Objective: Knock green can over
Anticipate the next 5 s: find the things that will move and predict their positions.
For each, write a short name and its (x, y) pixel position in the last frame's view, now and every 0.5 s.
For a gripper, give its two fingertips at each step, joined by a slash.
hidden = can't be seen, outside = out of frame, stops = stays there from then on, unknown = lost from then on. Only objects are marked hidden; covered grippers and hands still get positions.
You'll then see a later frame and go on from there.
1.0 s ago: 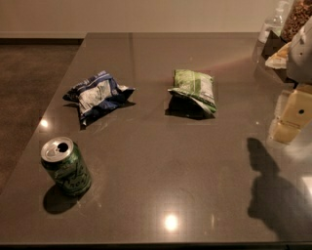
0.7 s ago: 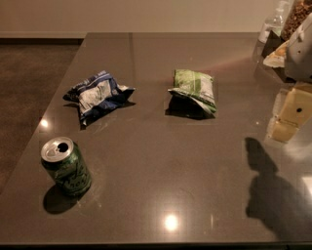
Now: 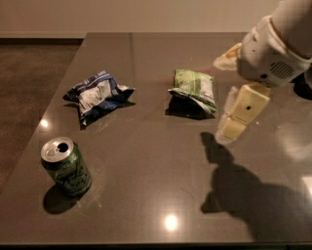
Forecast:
green soda can: (66, 167) (66, 167) (66, 167) (66, 167) (66, 167) (66, 167) (66, 167) (66, 167) (65, 165) (81, 151) (109, 135)
robot gripper: (222, 141)/(214, 64) (186, 161)/(178, 79) (150, 181)/(141, 94) (116, 191)/(116, 102) (93, 196)/(101, 107) (76, 203)/(88, 115) (65, 205)/(76, 125) (58, 198)/(67, 135) (56, 181)/(59, 148) (71, 167)/(75, 135) (100, 146)/(102, 119)

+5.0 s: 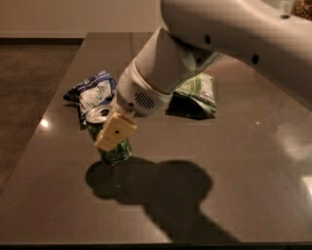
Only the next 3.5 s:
green soda can: (109, 135) (143, 125) (166, 123) (180, 124) (180, 125) (180, 129) (178, 131) (176, 132)
robot gripper: (100, 146)/(102, 119) (136, 135)/(137, 110) (161, 134)/(162, 109) (176, 136)/(176, 111) (178, 139)/(178, 114) (179, 144)/(179, 118) (177, 147)/(177, 121) (175, 148)/(175, 123)

